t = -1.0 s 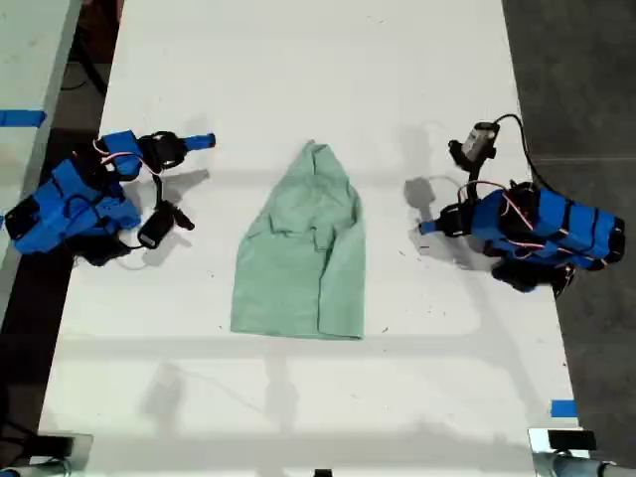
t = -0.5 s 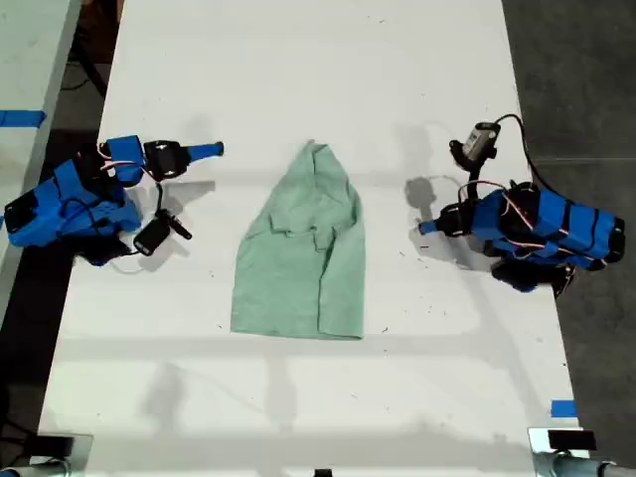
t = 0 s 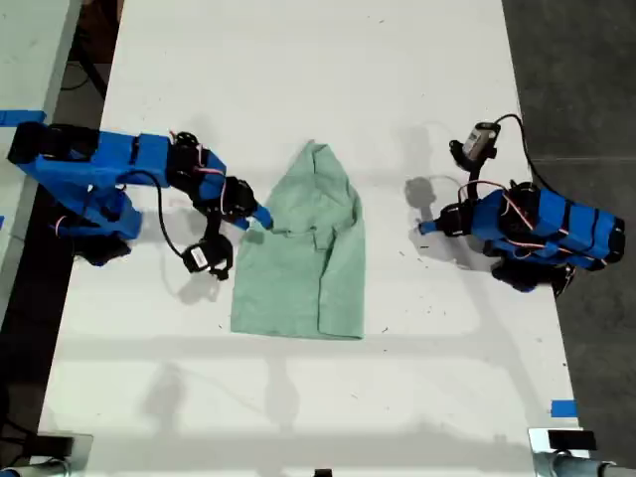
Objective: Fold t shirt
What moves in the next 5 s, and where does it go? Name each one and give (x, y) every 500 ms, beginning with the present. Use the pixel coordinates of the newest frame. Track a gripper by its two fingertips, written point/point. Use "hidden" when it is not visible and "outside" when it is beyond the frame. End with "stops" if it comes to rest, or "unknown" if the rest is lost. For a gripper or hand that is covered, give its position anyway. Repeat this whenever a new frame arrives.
green t-shirt: (304, 255) (302, 256) (298, 259) (291, 262) (299, 269) (311, 268) stops
robot's left gripper: (253, 222)/(264, 222) (228, 281)/(251, 281) (226, 282)/(227, 282) (239, 283)/(239, 283) (269, 295)/(270, 295) (303, 286)/(304, 286) (321, 278)/(332, 283) (263, 174)/(264, 174) (212, 156)/(212, 156) (205, 167)/(206, 166) (204, 167)/(206, 165)

